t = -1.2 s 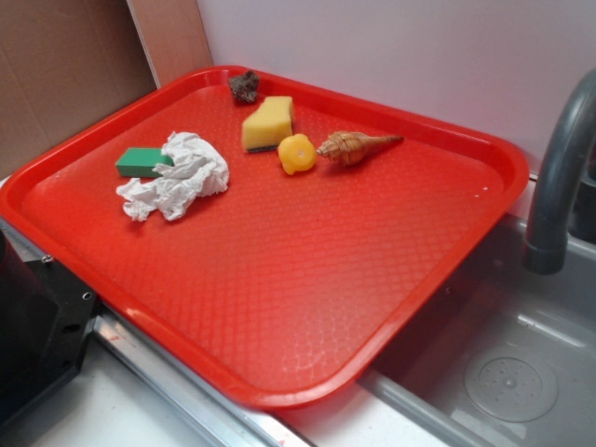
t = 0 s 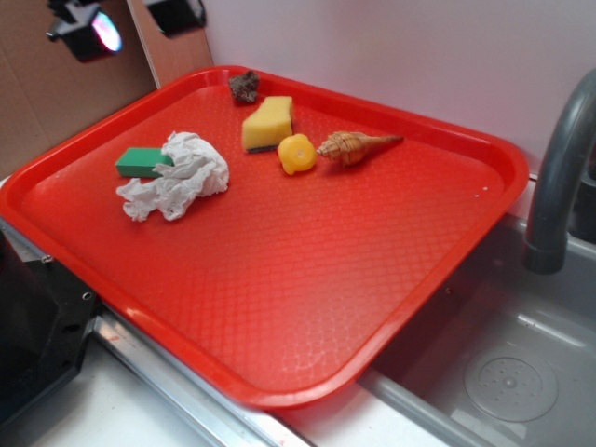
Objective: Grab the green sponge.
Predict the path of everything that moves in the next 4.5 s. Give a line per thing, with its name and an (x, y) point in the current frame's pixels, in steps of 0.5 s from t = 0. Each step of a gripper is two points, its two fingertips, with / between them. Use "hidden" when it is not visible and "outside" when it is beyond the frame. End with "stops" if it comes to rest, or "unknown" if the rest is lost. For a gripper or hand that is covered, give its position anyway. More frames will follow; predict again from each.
yellow sponge with green pad: (268, 124) (268, 124) (268, 124) (288, 122) (279, 129) (266, 135) (266, 135) (266, 135) (259, 126) (239, 105)
robot's right gripper: (110, 56)/(178, 35) (136, 60)/(203, 39) (190, 104)/(249, 85) (250, 128)/(306, 118) (272, 134)/(322, 129) (251, 117)/(273, 115) (183, 83)/(205, 77) (239, 117)/(294, 106) (268, 138)/(328, 126) (265, 124)/(300, 120)

